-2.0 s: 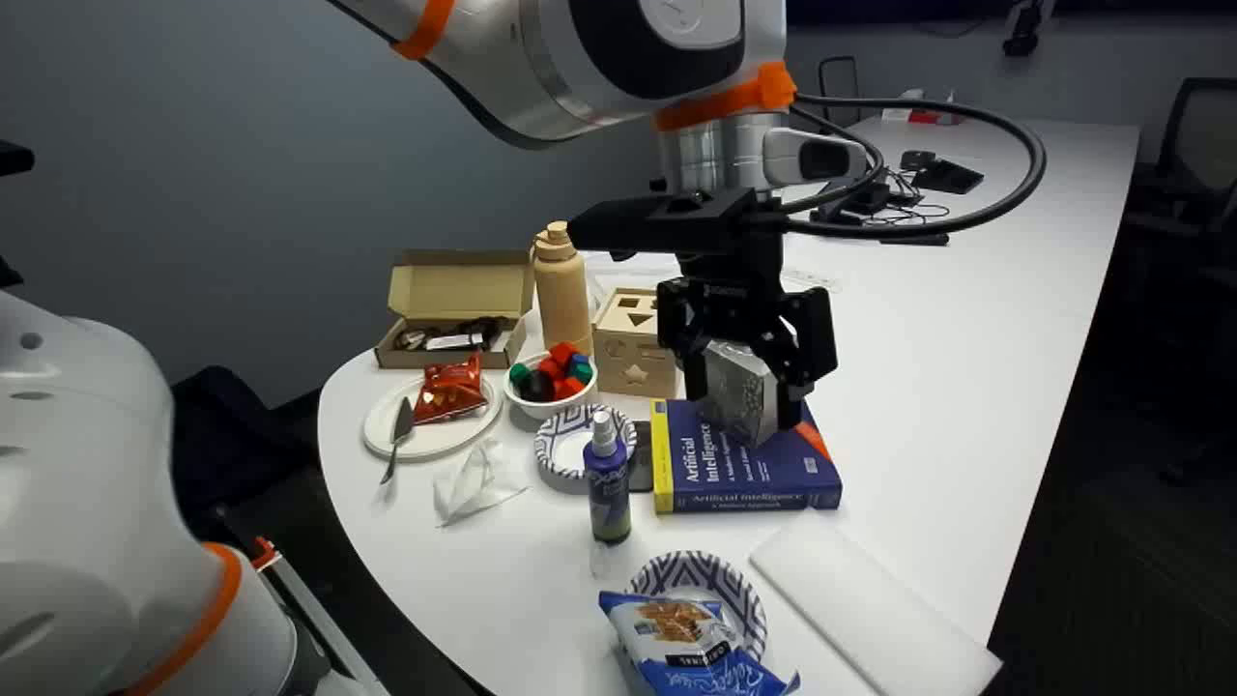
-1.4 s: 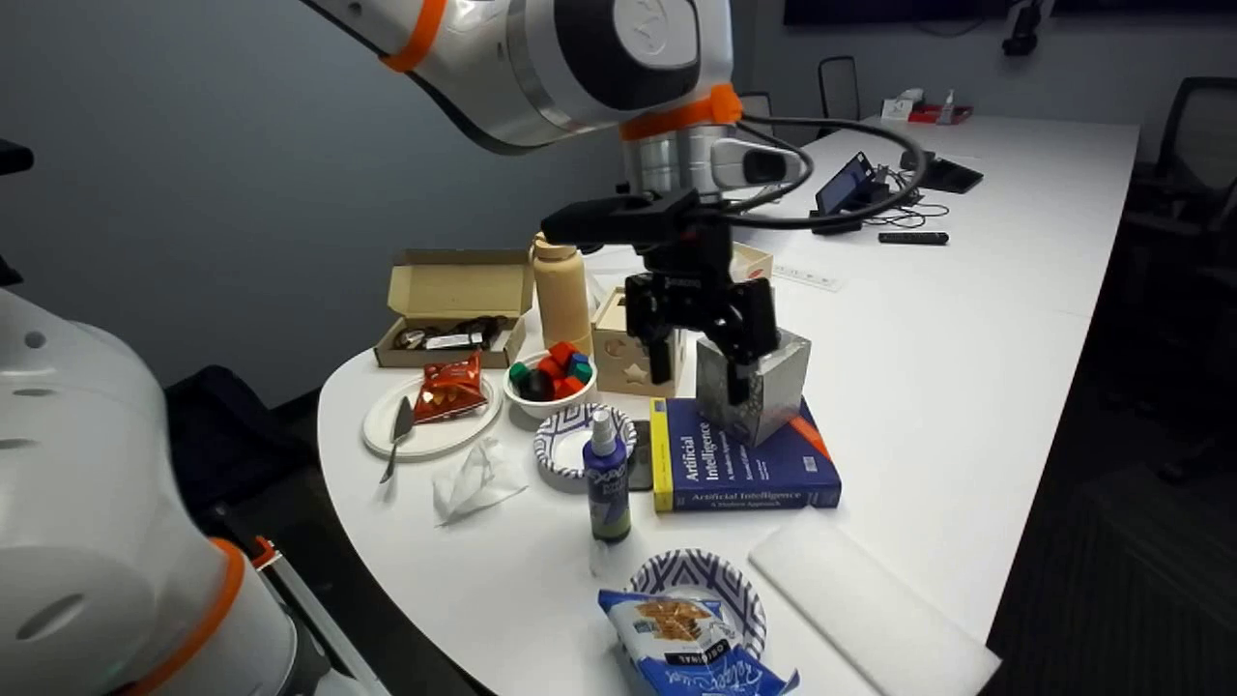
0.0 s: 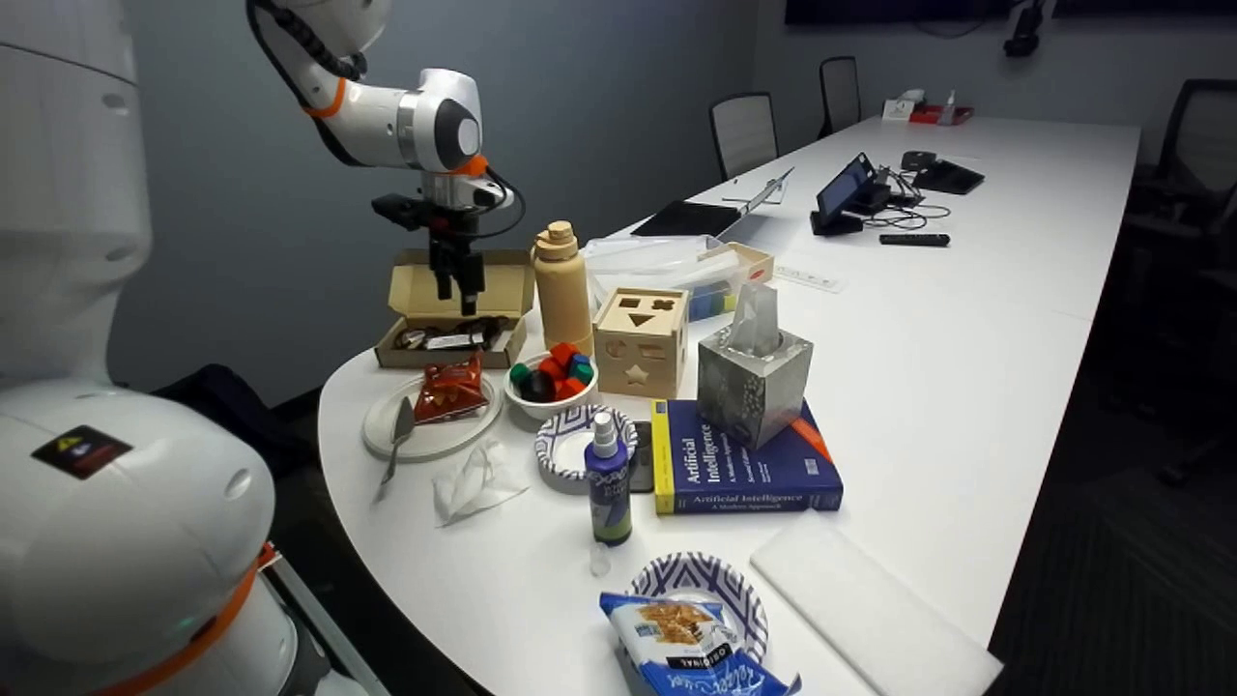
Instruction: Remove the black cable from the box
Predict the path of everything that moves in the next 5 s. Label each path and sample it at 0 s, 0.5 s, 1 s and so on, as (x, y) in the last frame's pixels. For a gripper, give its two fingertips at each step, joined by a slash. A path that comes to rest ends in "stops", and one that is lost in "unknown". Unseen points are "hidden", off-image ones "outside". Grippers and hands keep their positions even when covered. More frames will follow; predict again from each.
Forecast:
gripper: (471, 315)/(448, 300) (475, 315)/(452, 299) (462, 315)/(444, 293) (425, 320)/(415, 298) (426, 334)/(422, 312) (434, 340)/(431, 318) (439, 342)/(437, 320) (442, 348)/(441, 328) (445, 349)/(444, 328) (453, 352)/(452, 332) (456, 359)/(455, 340)

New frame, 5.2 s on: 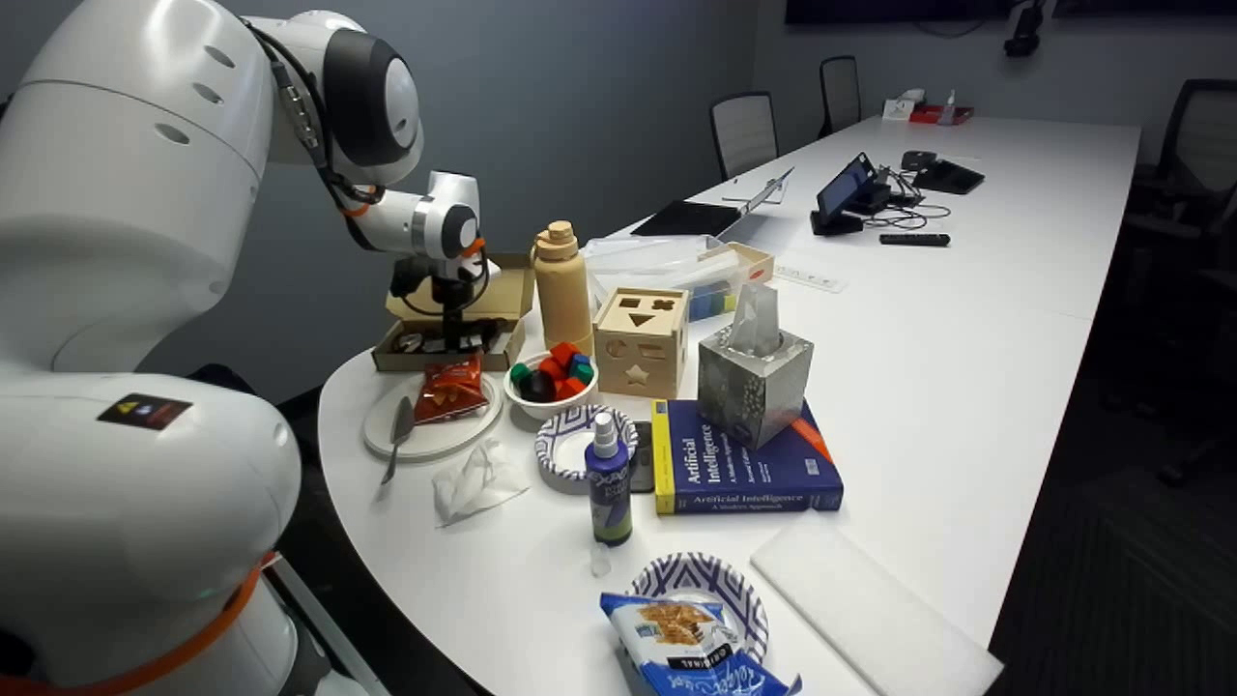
black cable with adapter: (450, 340) (448, 338) (446, 335) (439, 320) (431, 296) (425, 264) (418, 238) (407, 224) (402, 228) (424, 269) (446, 311)
gripper: (455, 362)/(453, 343) (452, 362)/(451, 350) (451, 361)/(451, 350) (449, 338)/(448, 326) (441, 309)/(441, 298) (428, 269)/(431, 258) (416, 247)/(426, 235) (400, 234)/(417, 219) (377, 223)/(404, 208) (396, 253)/(431, 242) (436, 304)/(474, 295)

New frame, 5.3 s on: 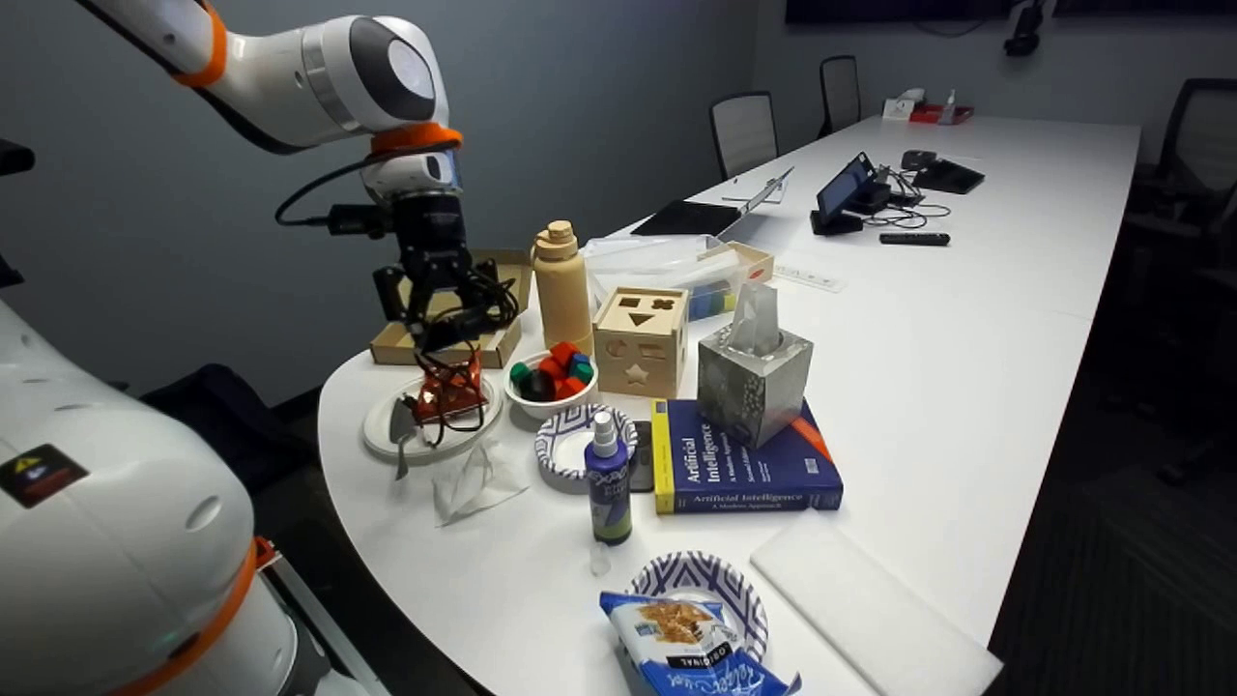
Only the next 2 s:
black cable with adapter: (460, 338) (460, 407) (467, 436) (475, 461) (481, 483)
gripper: (438, 353)/(477, 345) (435, 427)/(474, 416) (446, 464)/(482, 450) (455, 481)/(490, 466) (454, 482)/(499, 464)

